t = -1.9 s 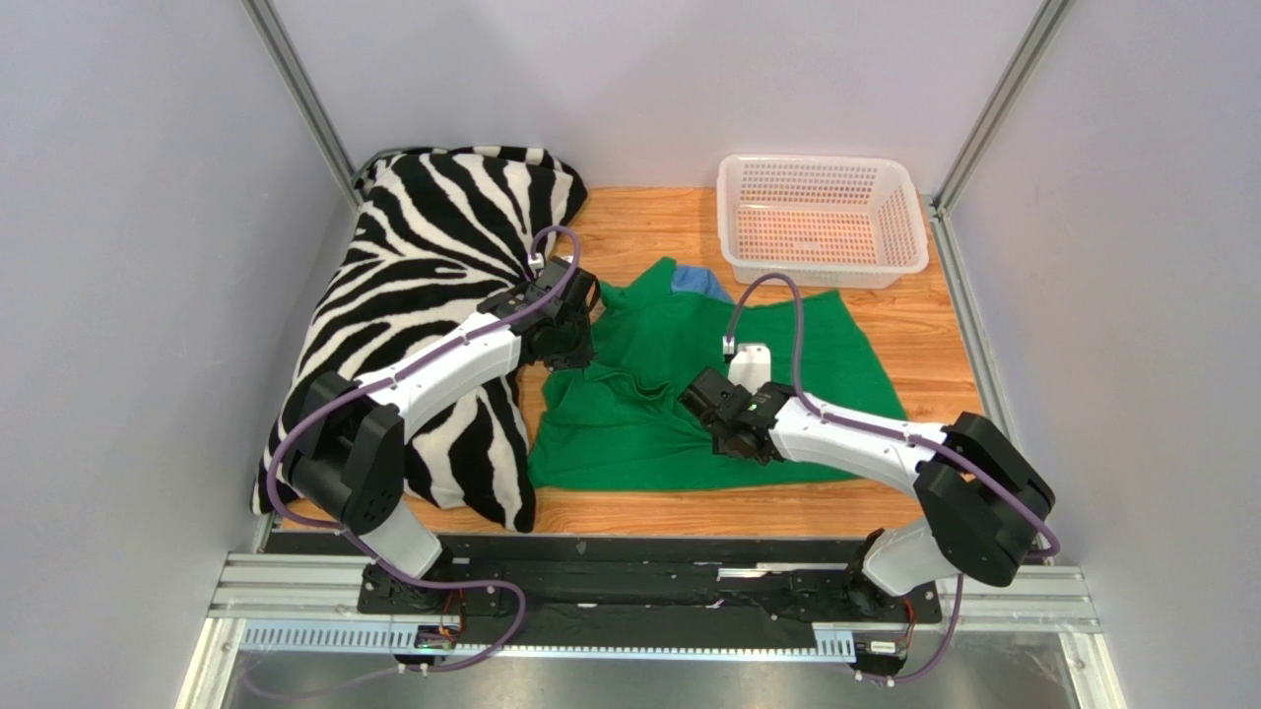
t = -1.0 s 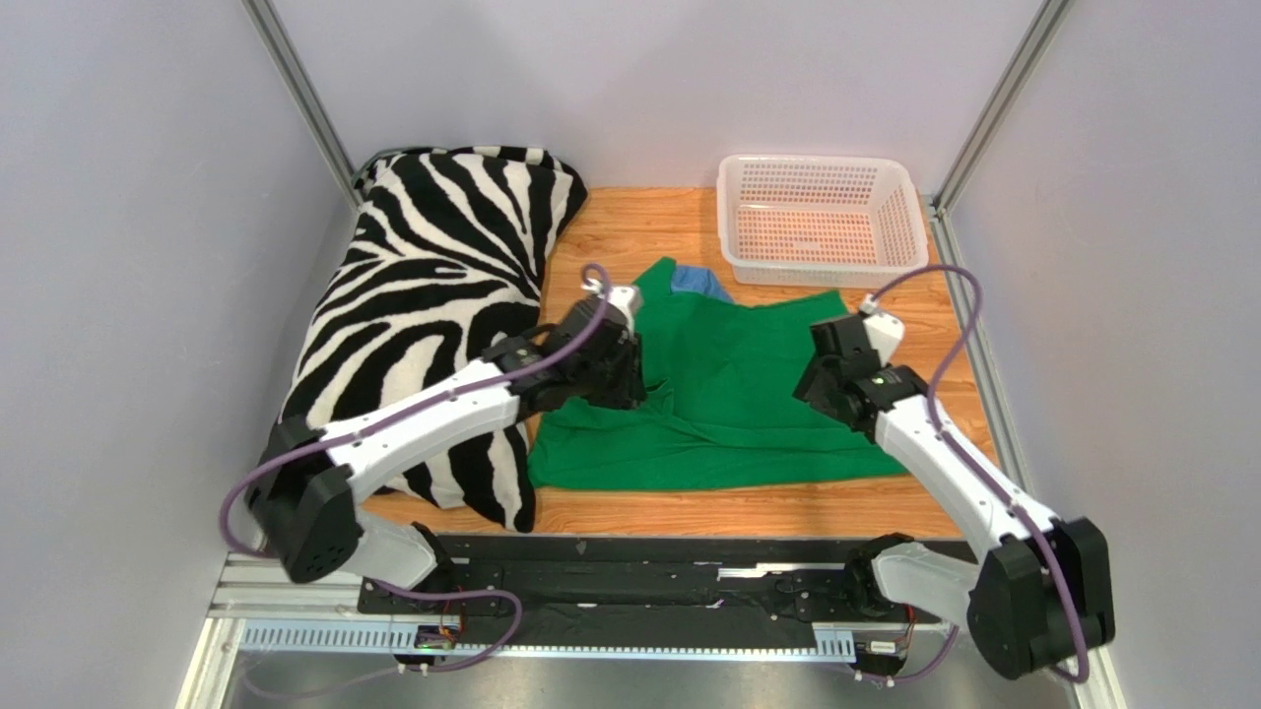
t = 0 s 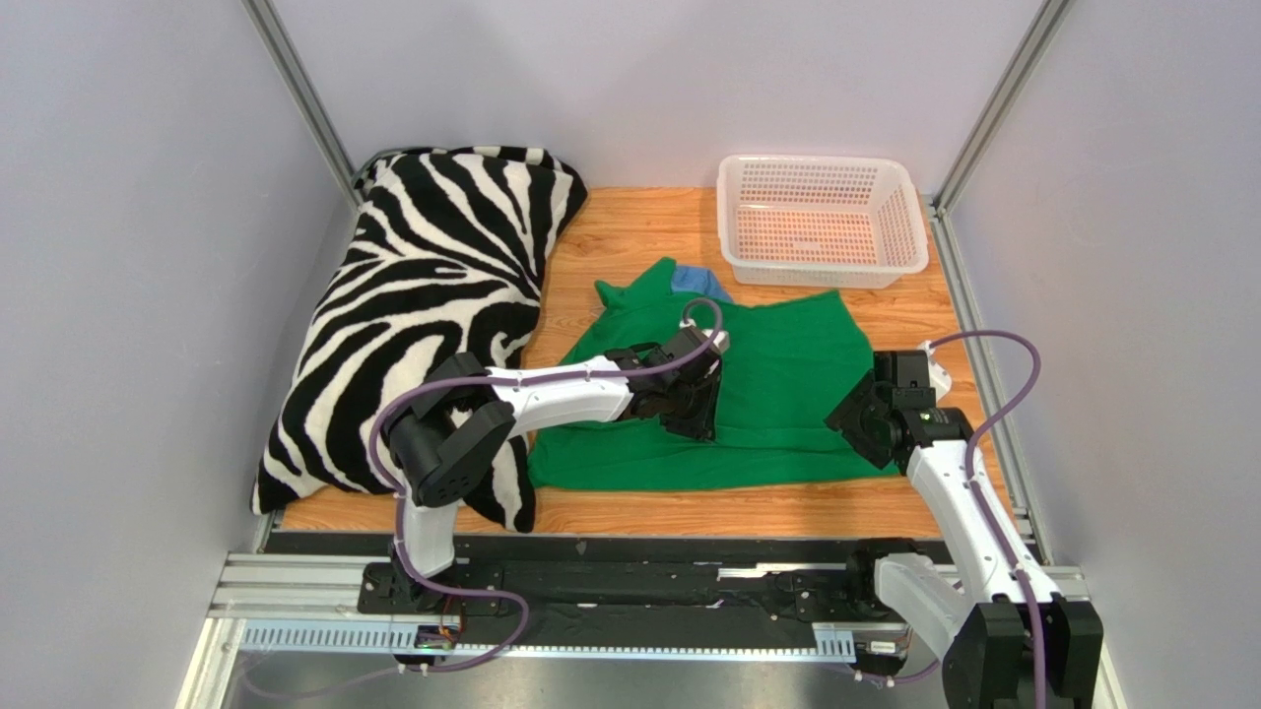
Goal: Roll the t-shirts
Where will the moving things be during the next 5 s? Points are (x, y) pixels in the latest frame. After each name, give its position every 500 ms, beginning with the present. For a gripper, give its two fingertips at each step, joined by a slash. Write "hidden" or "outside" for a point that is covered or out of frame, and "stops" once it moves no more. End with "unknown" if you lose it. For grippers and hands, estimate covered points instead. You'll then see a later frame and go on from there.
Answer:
robot's left gripper: (710, 438)/(713, 438) (719, 427)/(723, 427) (697, 424)/(717, 429) (694, 435)/(714, 440) (696, 433)/(716, 439) (694, 431)/(713, 437) (686, 419)/(706, 423) (648, 399)/(650, 399) (609, 434)/(609, 434) (597, 459)/(597, 459) (593, 468)/(593, 467)
robot's right gripper: (831, 424)/(856, 445) (821, 431)/(847, 452) (864, 425)/(889, 457) (862, 421)/(886, 453) (861, 411)/(884, 442) (862, 393)/(883, 424) (861, 376)/(881, 405) (857, 350)/(879, 379) (831, 412)/(849, 437) (849, 414)/(862, 449) (846, 433)/(865, 472)

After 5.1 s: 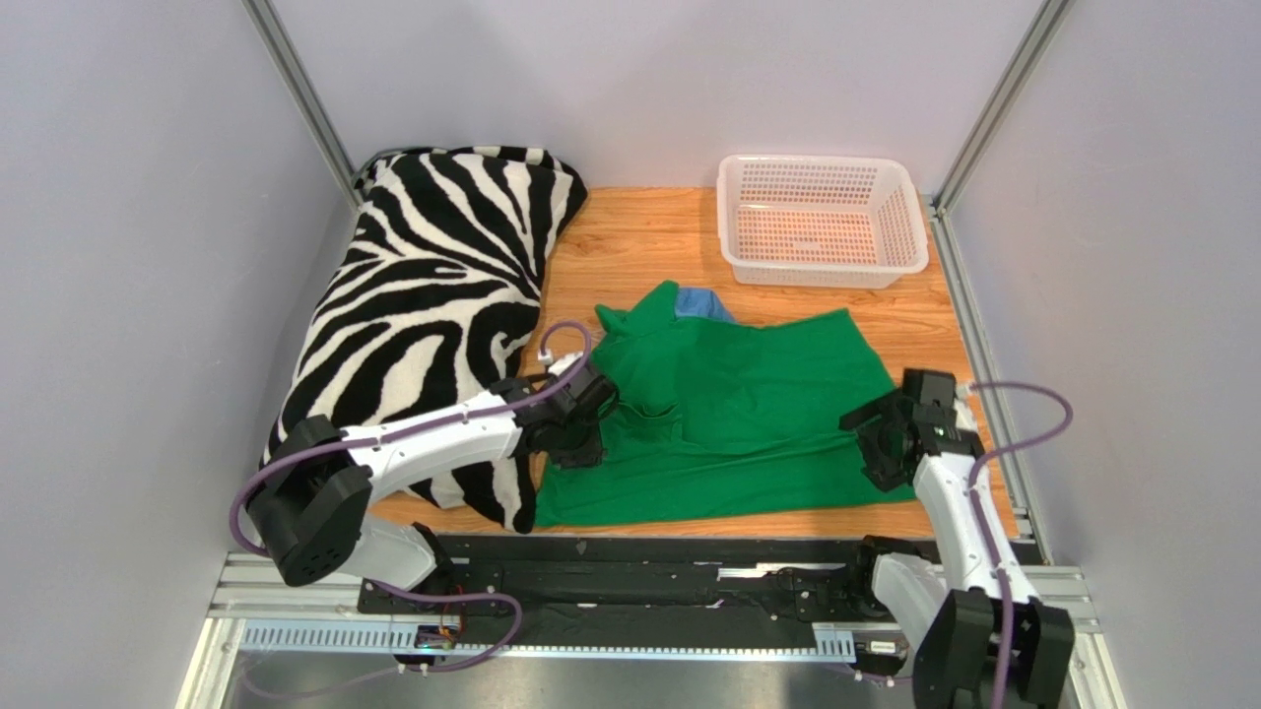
green t-shirt: (721, 418) (721, 419) (721, 420) (721, 421) (721, 421) (721, 422) (721, 425) (728, 436) (734, 444) stops
blue bucket hat: (678, 343) (678, 343) (678, 344) (678, 345) (678, 347) (677, 348) (676, 350) (674, 354) (674, 354) (673, 349) (661, 297)
robot's left gripper: (595, 459)/(596, 459) (577, 328)/(586, 326) (569, 321)/(576, 319) (568, 320)/(574, 318) (568, 324)/(573, 322) (571, 322)/(573, 321) (579, 318)/(581, 318) (621, 326)/(631, 325) (672, 347)/(680, 349) (680, 367)/(686, 368) (654, 257)/(667, 257)
robot's right gripper: (842, 427)/(864, 465) (735, 275)/(769, 286) (673, 275)/(705, 276) (667, 282)/(695, 282) (667, 285)/(677, 285) (668, 286)/(668, 286) (678, 339)/(678, 339) (701, 427)/(701, 427) (714, 462)/(714, 462) (714, 460)/(714, 460) (709, 442)/(709, 442)

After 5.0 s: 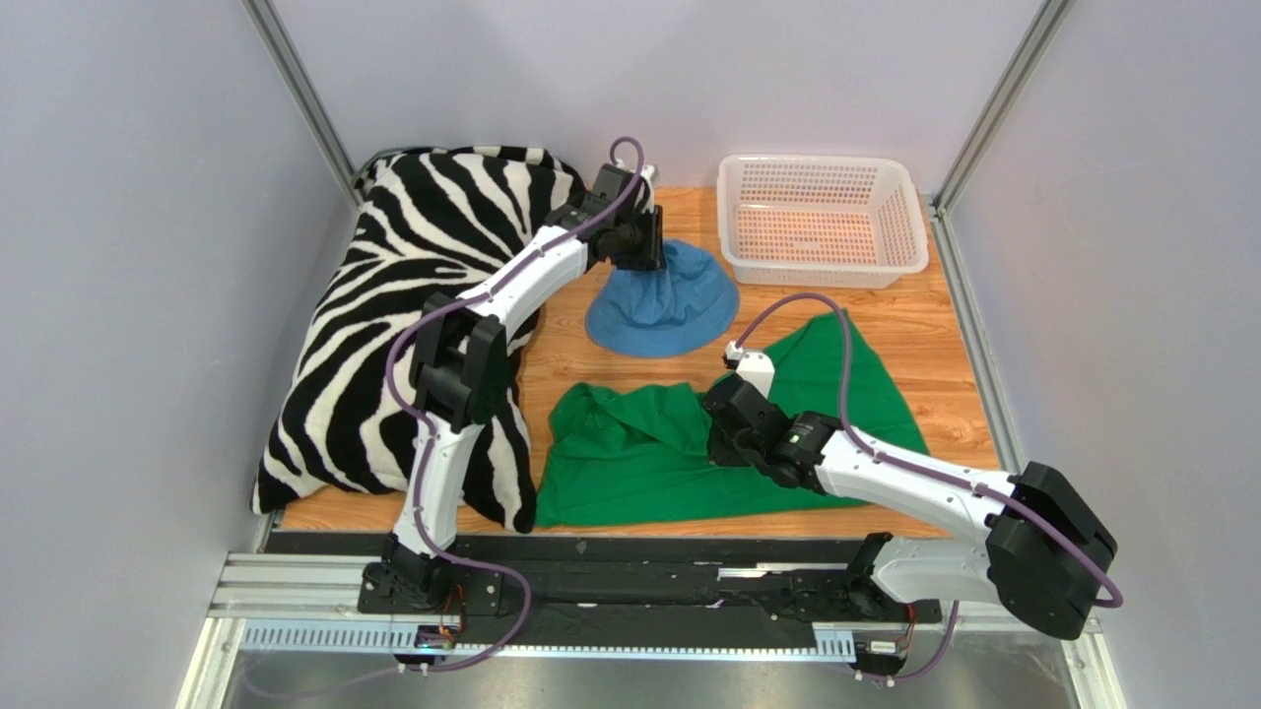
green t-shirt: (735, 445) (735, 445) (735, 444) (732, 442) (729, 439) (725, 432) (728, 429) (731, 429) (724, 424) (717, 418) (717, 416)
blue bucket hat: (662, 299) (656, 276) (656, 276) (649, 254) (643, 242) stops
robot's left gripper: (656, 269)/(667, 269) (636, 246)/(655, 247) (663, 315)/(670, 316) (645, 245)/(668, 245) (598, 329)/(611, 328) (572, 360)/(586, 359) (594, 325)/(621, 326) (618, 337)/(642, 342) (632, 337)/(632, 337) (612, 309)/(612, 309) (613, 308)/(613, 308)
robot's right gripper: (710, 444)/(710, 444) (703, 427)/(703, 427) (704, 425)/(704, 425) (695, 399)/(695, 399) (696, 382)/(696, 382) (667, 300)/(667, 300) (721, 271)/(747, 275) (832, 316)/(852, 329) (837, 312)/(853, 326) (844, 305)/(853, 314) (851, 302)/(860, 311)

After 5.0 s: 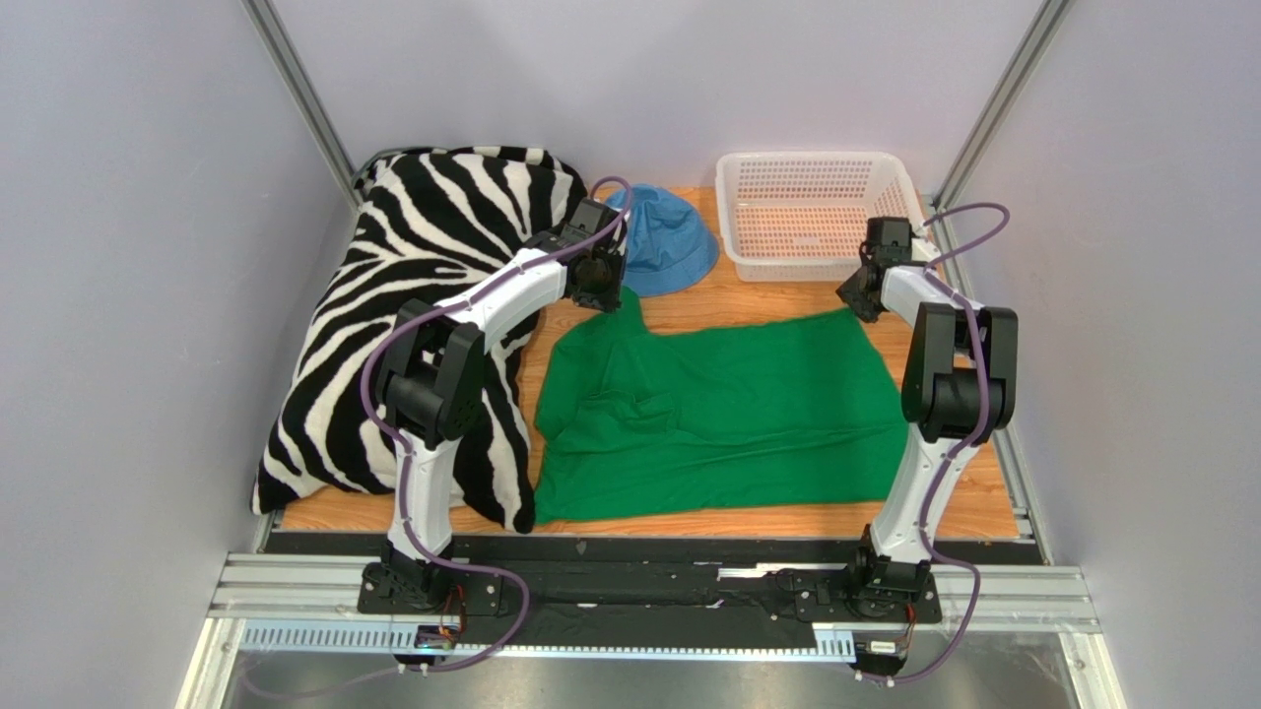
green t-shirt: (717, 416) (717, 416) (717, 409) (717, 408) (726, 421) (729, 432) (729, 435) (729, 435) (743, 433) (759, 433) (763, 433)
robot's left gripper: (613, 308)/(613, 308) (614, 309)/(614, 309) (609, 303)/(609, 303) (603, 299)/(603, 299) (601, 361)/(601, 361) (600, 387)/(600, 387) (594, 411)/(603, 411) (602, 401)/(606, 401) (604, 398)/(611, 397) (608, 374)/(618, 373) (609, 377)/(630, 375)
robot's right gripper: (851, 301)/(860, 310) (853, 308)/(856, 312) (861, 308)/(861, 308) (885, 329)/(885, 329) (891, 375)/(891, 375) (891, 405)/(891, 405) (886, 412)/(900, 430) (848, 387)/(864, 405) (869, 397)/(882, 415) (840, 357)/(858, 373) (676, 341)/(703, 346)

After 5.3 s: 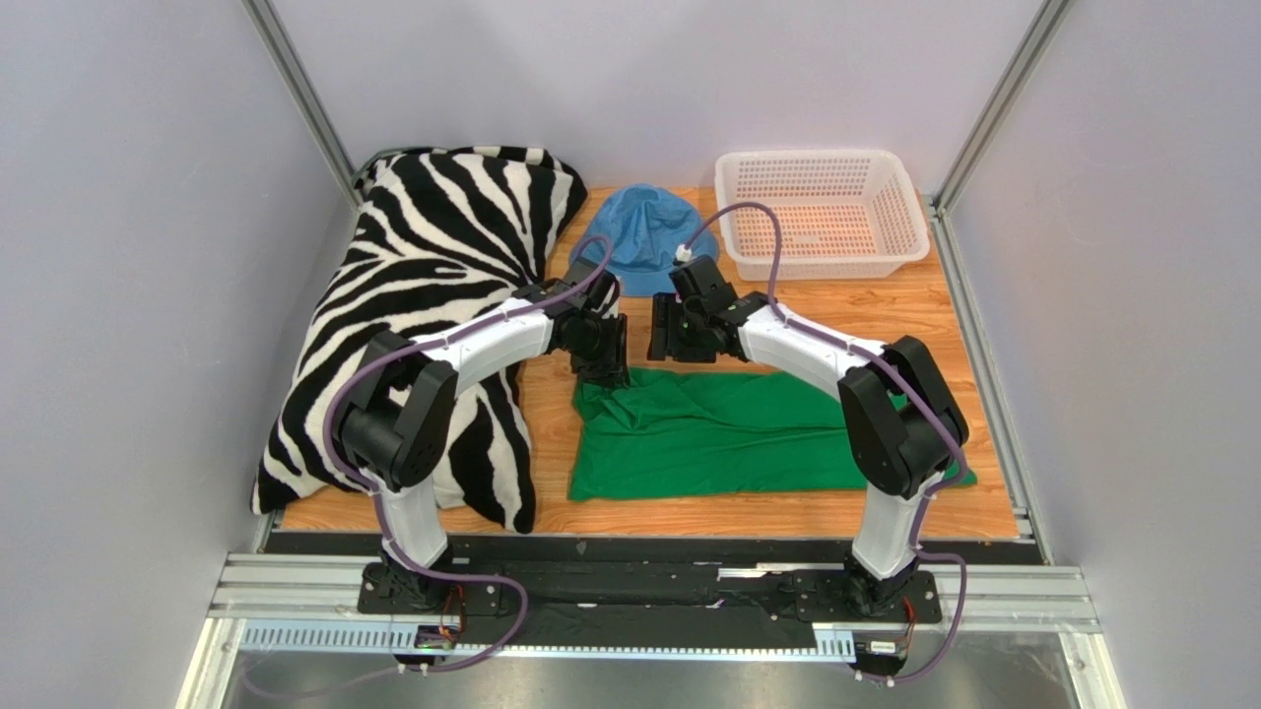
green t-shirt: (764, 433) (764, 433) (764, 433) (764, 431) (764, 431) (764, 431) (762, 428) (755, 418) (752, 419) (721, 409) (695, 395)
robot's left gripper: (616, 386)/(629, 385) (627, 398)/(627, 398) (640, 405)/(640, 405) (646, 444)/(646, 444) (617, 426)/(630, 428) (611, 428)/(613, 428) (600, 407)/(600, 407) (583, 331)/(589, 330) (622, 415)/(625, 414) (592, 380)/(595, 379) (568, 329)/(574, 329)
robot's right gripper: (654, 354)/(681, 356) (657, 371)/(681, 372) (679, 383)/(680, 383) (688, 402)/(688, 402) (696, 428)/(696, 428) (702, 441)/(720, 441) (745, 394)/(767, 398) (780, 409)/(804, 419) (783, 422)/(805, 435) (746, 422)/(778, 440) (771, 386)/(806, 406)

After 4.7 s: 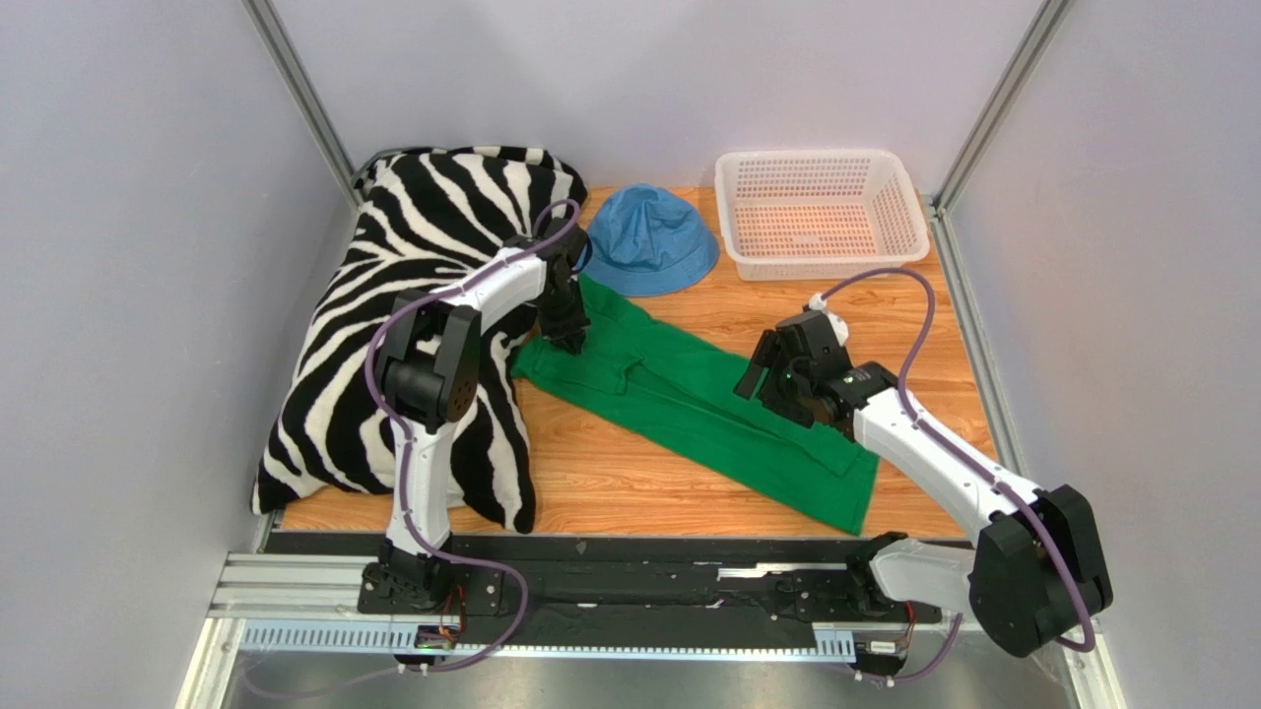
robot's left gripper: (574, 351)/(577, 350) (560, 322)/(577, 320) (646, 353)/(656, 354) (685, 414)/(691, 415) (679, 427)/(679, 427) (670, 435)/(670, 435) (668, 437)/(668, 437) (655, 380)/(655, 380) (627, 369)/(627, 369) (678, 404)/(684, 406) (775, 481)/(791, 491)
robot's right gripper: (739, 391)/(775, 408) (810, 391)/(840, 412) (829, 408)/(843, 419) (820, 432)/(837, 444) (823, 439)/(830, 444) (844, 425)/(844, 425) (859, 426)/(859, 426) (846, 414)/(864, 427) (840, 423)/(855, 433) (867, 404)/(882, 418) (865, 394)/(878, 408)

